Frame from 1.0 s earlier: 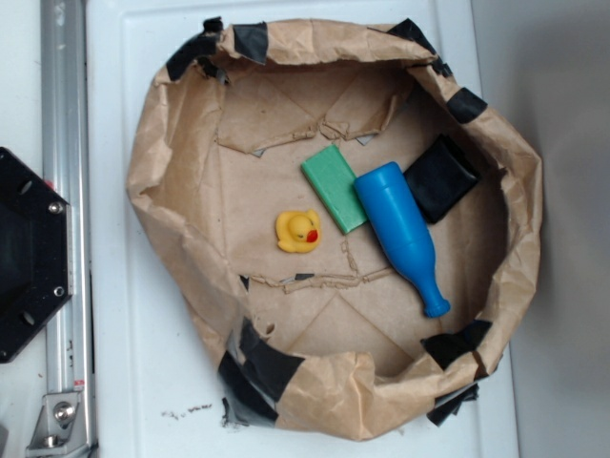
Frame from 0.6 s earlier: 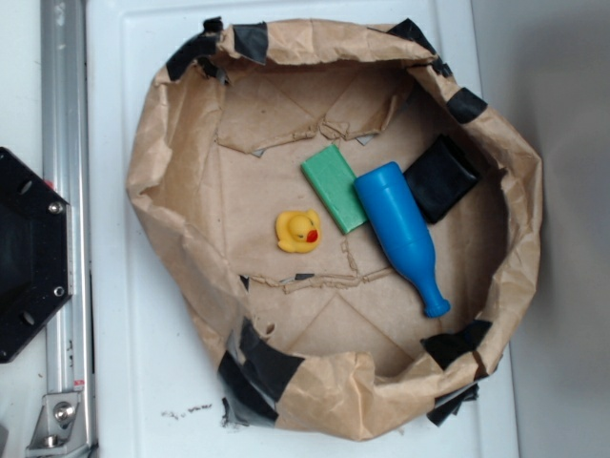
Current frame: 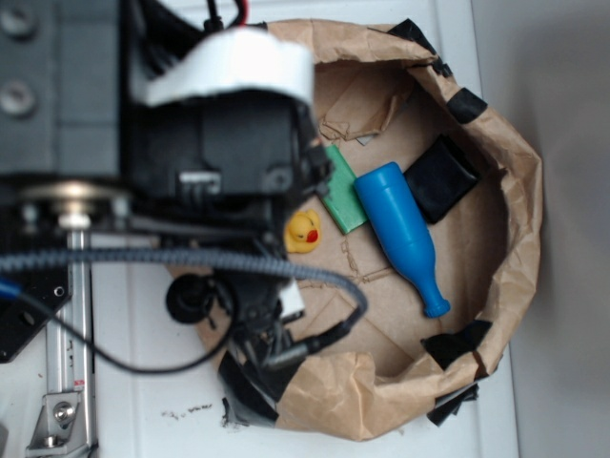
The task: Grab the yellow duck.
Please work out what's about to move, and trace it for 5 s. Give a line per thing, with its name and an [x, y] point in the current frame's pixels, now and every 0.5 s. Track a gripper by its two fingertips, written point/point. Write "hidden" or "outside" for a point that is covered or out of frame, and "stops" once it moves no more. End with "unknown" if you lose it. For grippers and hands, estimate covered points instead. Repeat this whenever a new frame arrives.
black robot gripper: [272, 301]/[248, 129] [281, 289]/[253, 126] [311, 279]/[269, 138] [336, 266]/[287, 150] [339, 270]/[286, 163] [339, 275]/[284, 169] [343, 280]/[286, 174] [340, 278]/[284, 181] [342, 273]/[286, 177] [345, 277]/[292, 185] [347, 276]/[295, 188]

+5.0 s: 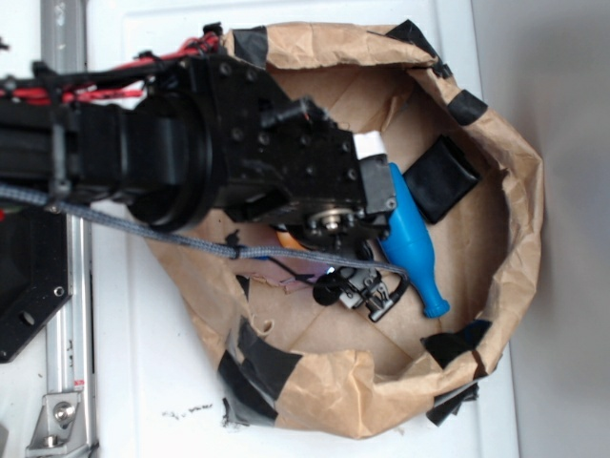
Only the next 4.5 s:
yellow rubber duck: [298, 231] [298, 234] hidden [295, 223] [294, 216] hidden hidden [302, 211] [305, 212] [307, 212]
black robot gripper: [347, 276]/[295, 188] [336, 269]/[283, 179] [295, 261]/[250, 172] [292, 246]/[270, 196] [291, 238]/[276, 197] [303, 245]/[275, 183] [316, 243]/[279, 171] [322, 231]/[294, 176] [322, 226]/[304, 187] [323, 225]/[306, 188]

